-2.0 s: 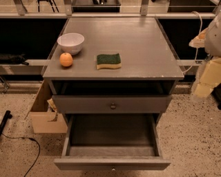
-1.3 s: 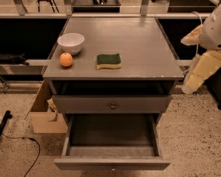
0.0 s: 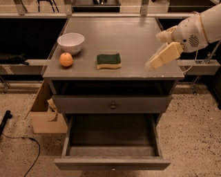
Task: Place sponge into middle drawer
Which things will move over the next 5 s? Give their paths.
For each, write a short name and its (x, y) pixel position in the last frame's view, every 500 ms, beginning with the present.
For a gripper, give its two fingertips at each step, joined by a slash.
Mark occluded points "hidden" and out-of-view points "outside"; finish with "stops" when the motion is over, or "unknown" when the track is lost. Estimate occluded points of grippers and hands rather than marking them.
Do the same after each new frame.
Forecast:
robot gripper: (148, 68)/(156, 36) (145, 64)/(154, 33) (137, 55)/(147, 24) (132, 54)/(142, 25) (121, 60)/(132, 34) (121, 60)/(132, 34) (118, 59)/(129, 33) (114, 59)/(124, 34) (111, 60)/(122, 36) (110, 63)/(120, 40) (108, 65)/(118, 43)

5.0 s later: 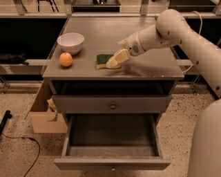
green and yellow sponge: (109, 61) (109, 61) (109, 61) (109, 61) (109, 60) (110, 61) (113, 62) (129, 71) (140, 91) (139, 93) (132, 111)
robot gripper: (108, 65)/(118, 43) (108, 68)/(117, 48) (107, 67)/(115, 49) (107, 66)/(113, 51) (107, 64)/(111, 53) (107, 64)/(112, 53) (110, 65)/(115, 54) (126, 76)/(132, 62) (137, 96)/(144, 81) (136, 99)/(143, 84) (129, 116)/(136, 102)

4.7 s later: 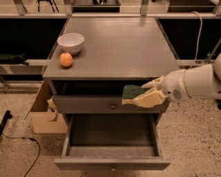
green and yellow sponge: (138, 96) (129, 118) (124, 127) (121, 131) (117, 134) (117, 131) (117, 128) (116, 129) (116, 135) (116, 139) (114, 139)
robot gripper: (135, 101)/(142, 86) (126, 123)/(133, 109) (121, 133)/(128, 119) (118, 136)/(125, 123) (114, 139)/(122, 127) (114, 136)/(121, 123) (114, 133)/(121, 120) (113, 134)/(121, 122) (113, 140)/(120, 128) (113, 143)/(120, 132) (112, 143)/(118, 132)

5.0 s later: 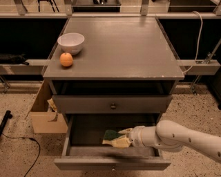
robot gripper: (112, 143)/(118, 132) (111, 139)/(118, 129) (109, 139)/(116, 129) (108, 140)/(115, 130) (108, 140)/(115, 130) (108, 140)/(115, 130) (108, 140)/(115, 130) (108, 140)/(115, 131) (108, 141)/(115, 132) stops

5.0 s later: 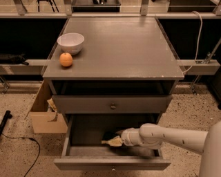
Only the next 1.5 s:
robot gripper: (109, 142)/(116, 133) (109, 144)/(118, 131) (108, 146)/(121, 129) (108, 148)/(123, 128)

